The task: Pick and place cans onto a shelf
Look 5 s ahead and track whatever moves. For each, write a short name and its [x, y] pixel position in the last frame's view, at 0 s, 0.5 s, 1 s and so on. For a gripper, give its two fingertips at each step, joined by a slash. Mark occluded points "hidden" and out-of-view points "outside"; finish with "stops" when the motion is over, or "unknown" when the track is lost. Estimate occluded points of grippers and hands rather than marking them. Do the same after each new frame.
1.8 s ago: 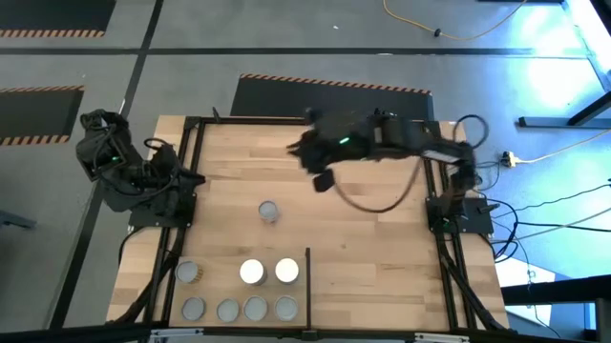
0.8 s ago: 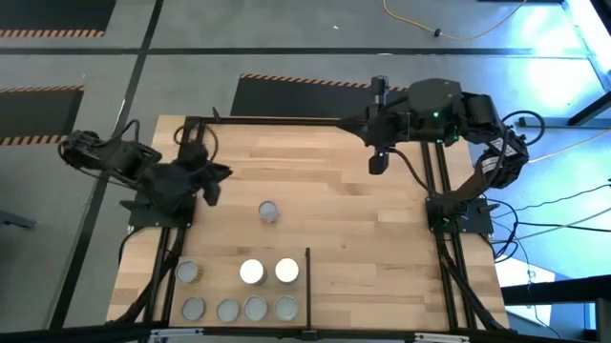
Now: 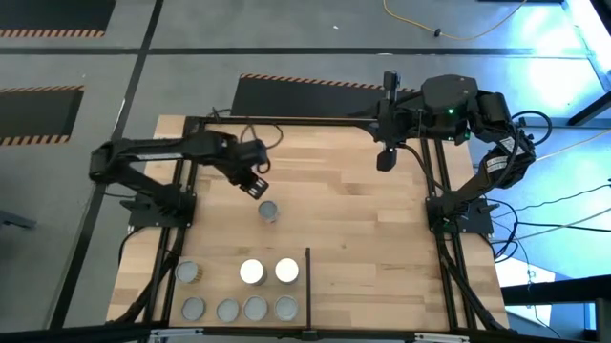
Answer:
small can with gray lid: [269, 212] [269, 212] [269, 212] [269, 211] [264, 211] [244, 214] [224, 231] [217, 249] [217, 261] [220, 272] [217, 275]
robot's left gripper: [250, 183]/[253, 186] [258, 196]/[260, 199] [264, 199]/[266, 202] [266, 200]/[267, 203] [262, 202]/[262, 203] [244, 202]/[244, 202] [220, 216]/[220, 216] [215, 235]/[215, 235] [218, 256]/[218, 256] [217, 259]/[217, 259] [220, 259]/[219, 261]

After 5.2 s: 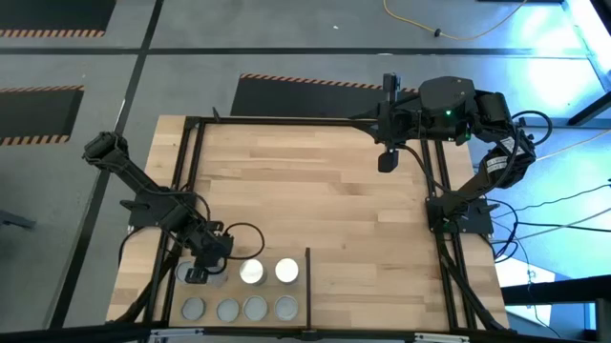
robot's left gripper: [217, 263]/[217, 265] [219, 262]/[218, 264] [209, 276]/[209, 276] [213, 274]/[213, 275] [217, 268]/[217, 268] [222, 264]/[222, 264] [224, 263]/[224, 263] [223, 243]/[223, 243] [205, 171]/[205, 171] [175, 149]/[175, 149] [168, 144]/[168, 144]
robot's right gripper: [347, 124]/[347, 119] [347, 124]/[348, 119] [347, 125]/[347, 120] [347, 125]/[347, 120] [347, 125]/[347, 120] [347, 125]/[347, 120] [347, 125]/[347, 120] [349, 124]/[349, 120] [380, 135]/[379, 131] [407, 156]/[407, 156] [417, 151]/[417, 150]

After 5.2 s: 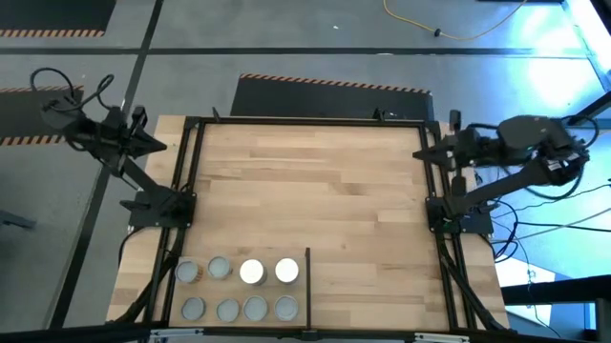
robot's left gripper: [168, 148]/[168, 148] [165, 167]/[165, 167] [183, 200]/[183, 200] [188, 210]/[188, 210] [191, 206]/[191, 206] [213, 223]/[213, 223] [222, 231]/[222, 231] [225, 239]/[225, 239] stops
robot's right gripper: [412, 156]/[412, 155] [397, 173]/[397, 173] [383, 196]/[383, 196] [374, 204]/[374, 203] stops

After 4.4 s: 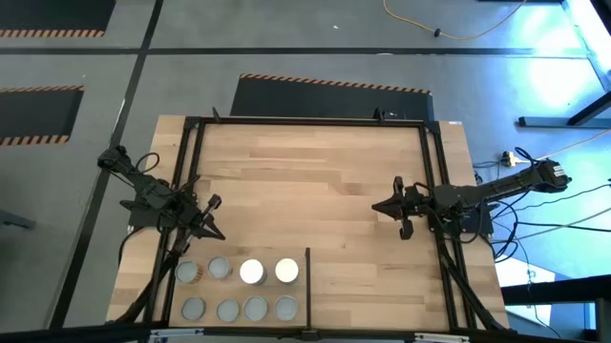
robot's right gripper: [372, 208]/[372, 207] [373, 207]/[373, 207] [383, 200]/[383, 200] [391, 196]/[390, 195] [391, 196]/[390, 195] [384, 204]/[384, 203] stops

